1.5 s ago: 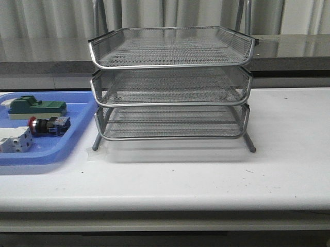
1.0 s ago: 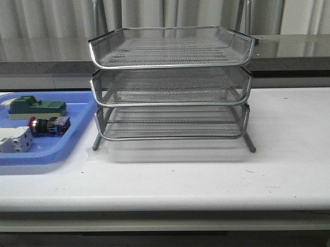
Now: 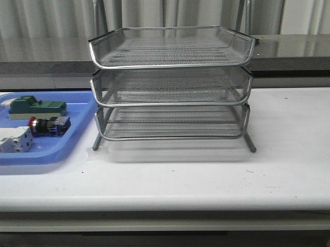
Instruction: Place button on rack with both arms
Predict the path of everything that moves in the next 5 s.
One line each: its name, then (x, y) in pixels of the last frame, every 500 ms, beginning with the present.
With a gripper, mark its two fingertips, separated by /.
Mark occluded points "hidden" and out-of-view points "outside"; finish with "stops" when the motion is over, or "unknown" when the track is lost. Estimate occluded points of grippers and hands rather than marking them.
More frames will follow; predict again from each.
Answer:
silver mesh middle tray: (171, 86) (171, 86) (171, 86) (171, 86) (171, 86) (171, 91) (171, 98) (172, 105) (172, 109) stops
robot's right gripper: outside outside (282, 77)/(304, 99) (243, 85)/(258, 101) (227, 95)/(240, 109) (224, 103)/(230, 112) (230, 124)/(238, 132) (253, 151)/(262, 161) (251, 148)/(284, 180) (260, 88)/(296, 122) (323, 92)/outside

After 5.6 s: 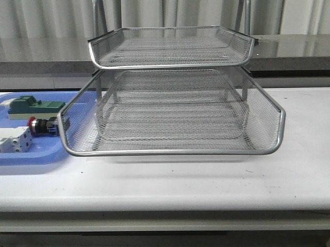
robot's left gripper: outside outside outside outside outside outside outside outside outside/(13, 53) (39, 82)/(46, 93) (52, 101)/(54, 115)

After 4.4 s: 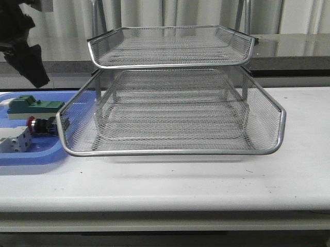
red-capped push button: (49, 126) (49, 126) (49, 126) (49, 126) (45, 118) (25, 72) hidden (77, 21) (122, 66) (155, 101) (158, 110)
robot's left gripper: (32, 73)/(42, 83) (53, 99)/(55, 112) (55, 105)/(56, 120) (57, 124)/(58, 138) (56, 127)/(57, 135) (36, 82)/(38, 88) outside/(9, 1) outside (154, 74)/(158, 83) (169, 99)/(176, 116) (166, 85)/(175, 100)

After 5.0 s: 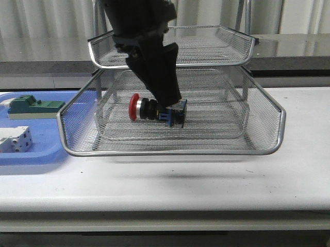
robot's left gripper: (166, 85)/(175, 100) (86, 7)/(100, 11) outside outside outside outside outside stops
robot's right gripper: outside outside outside outside outside outside outside outside outside (224, 142)/(224, 142) (188, 181)/(188, 181)

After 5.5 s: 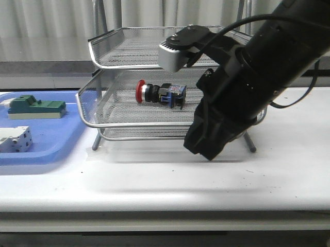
silver mesh middle tray: (171, 97) (171, 90) stops
red-capped push button: (161, 94) (161, 85) stops
robot's right gripper: (190, 148)/(190, 148) (197, 129)/(197, 129) (198, 104)/(198, 104) (323, 21)/(323, 21) outside outside outside outside outside outside outside

